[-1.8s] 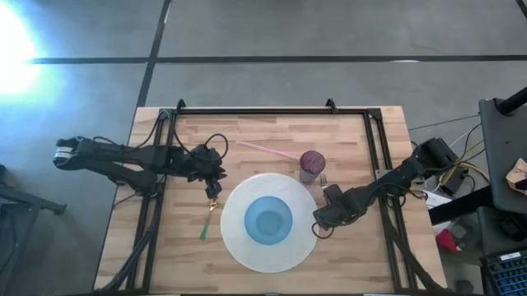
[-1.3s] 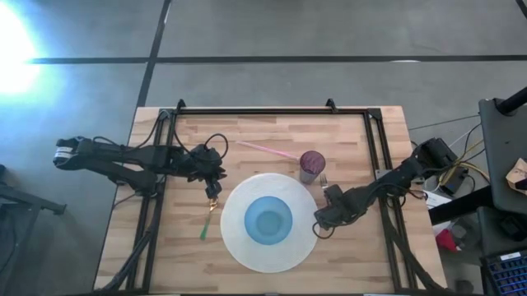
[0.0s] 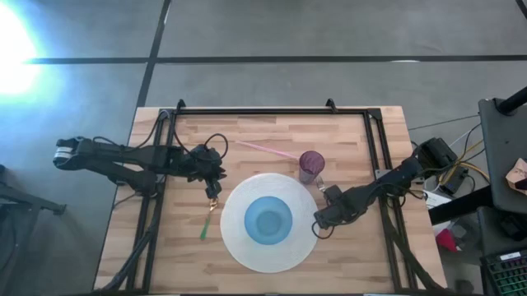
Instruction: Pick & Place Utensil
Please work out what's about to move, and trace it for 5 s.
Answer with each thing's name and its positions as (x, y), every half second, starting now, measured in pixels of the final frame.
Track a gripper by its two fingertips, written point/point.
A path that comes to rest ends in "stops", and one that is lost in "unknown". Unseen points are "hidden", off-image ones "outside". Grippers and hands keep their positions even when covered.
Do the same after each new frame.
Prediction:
robot's right gripper: (333, 215)/(336, 213) (334, 214)/(337, 213) (335, 213)/(338, 212) (336, 213)/(338, 212) (338, 210)/(338, 210) (338, 210)/(338, 210) (345, 223)/(345, 223) (340, 212)/(341, 211) (335, 203)/(343, 200) (328, 198)/(337, 194) (327, 198)/(334, 195)

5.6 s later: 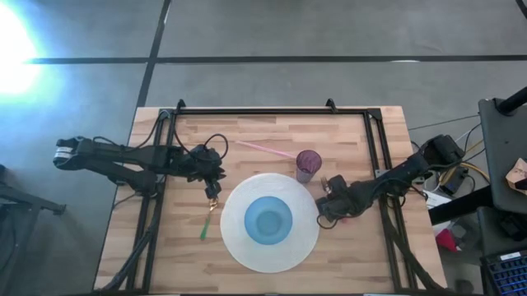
pink-handled fork: (334, 200) (335, 203) (336, 205) (335, 207) (336, 212) (337, 215) stops
robot's right gripper: (330, 199)/(333, 198) (332, 200)/(333, 199) (332, 200)/(332, 200) (332, 201)/(332, 201) (335, 209)/(335, 209) (335, 213)/(335, 213) (343, 192)/(344, 192) (348, 189)/(349, 187) (342, 183)/(345, 178) (342, 187)/(344, 180) (336, 198)/(336, 190)

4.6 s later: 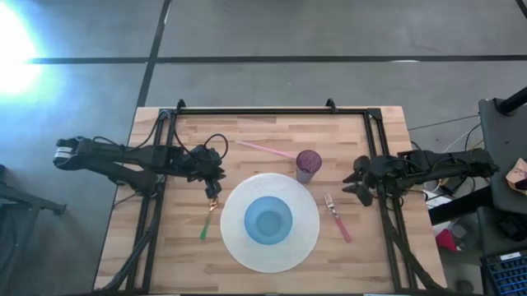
robot's right gripper: (342, 190)/(343, 183) (334, 199)/(334, 191) (332, 198)/(333, 190) (330, 199)/(332, 191) (329, 200)/(330, 192) (326, 202)/(327, 194) (327, 204)/(327, 198) stops

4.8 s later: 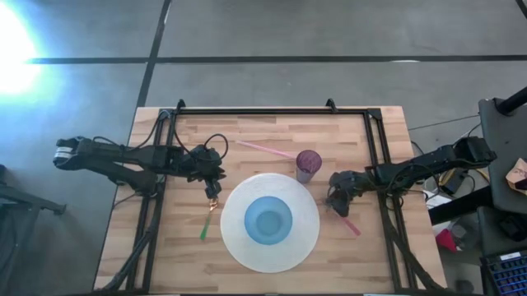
pink-handled fork: (340, 216) (340, 216) (340, 216) (338, 218) (336, 219) (333, 219) (326, 215) (319, 209) (309, 196) (297, 193) (282, 196)
robot's left gripper: (224, 171)/(226, 175) (224, 171)/(226, 175) (224, 171)/(226, 175) (224, 171)/(226, 175) (225, 172)/(226, 176) (225, 176)/(226, 179) (225, 179)/(226, 183) (230, 176)/(232, 187) (246, 175)/(246, 187) (258, 185)/(257, 198) (262, 193)/(259, 206)
robot's right gripper: (326, 201)/(326, 201) (326, 201)/(326, 201) (326, 201)/(326, 201) (326, 203)/(326, 203) (322, 204)/(322, 204) (317, 207)/(317, 206) (312, 205)/(312, 205) (306, 193)/(306, 193) (303, 175)/(303, 175) (293, 174)/(293, 173) (278, 179)/(278, 178)

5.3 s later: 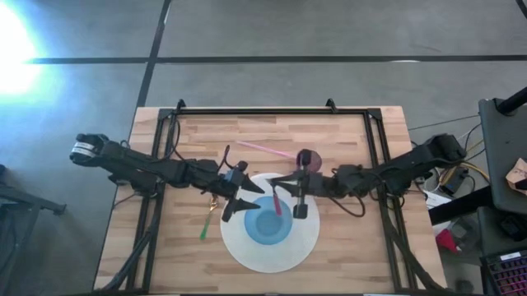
pink-handled fork: (275, 197) (263, 193) (261, 192) (260, 192) (259, 192) (259, 195) (255, 197) (247, 195) (241, 200) (240, 207) (239, 219)
robot's left gripper: (264, 193)/(261, 207) (266, 190)/(262, 205) (265, 191)/(262, 204) (264, 197)/(263, 199) (262, 201)/(262, 202) (261, 203)/(261, 204) (256, 204)/(256, 205) (244, 203)/(244, 204) (235, 209)/(235, 210) (231, 218)/(231, 219) (230, 229)/(230, 230)
robot's right gripper: (272, 180)/(272, 179) (259, 179)/(259, 179) (257, 178)/(258, 177) (257, 177)/(257, 176) (257, 177)/(257, 177) (256, 182)/(257, 174) (268, 180)/(269, 166) (283, 179)/(284, 165) (283, 186)/(283, 172) (286, 198)/(285, 185) (290, 209)/(288, 197)

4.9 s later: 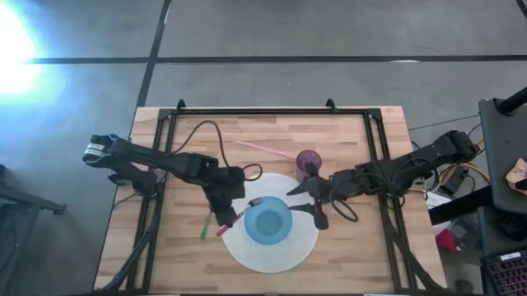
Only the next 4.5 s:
pink-handled fork: (239, 216) (240, 229) (248, 229) (252, 229) (253, 229) (255, 229) (257, 229) stops
robot's left gripper: (231, 226)/(231, 226) (232, 240)/(233, 240) (242, 237)/(243, 238) (247, 240)/(248, 240) (247, 240)/(248, 240) (249, 238)/(251, 238) (250, 238)/(252, 238) (249, 238)/(253, 238) (246, 239)/(252, 239) (247, 234)/(252, 235)
robot's right gripper: (289, 207)/(287, 195) (294, 216)/(291, 204) (297, 216)/(294, 205) (299, 215)/(296, 205) (299, 215)/(297, 205) (299, 215)/(297, 206) (299, 214)/(297, 206) (299, 215)/(297, 207) (300, 218)/(299, 211) (301, 219)/(299, 212)

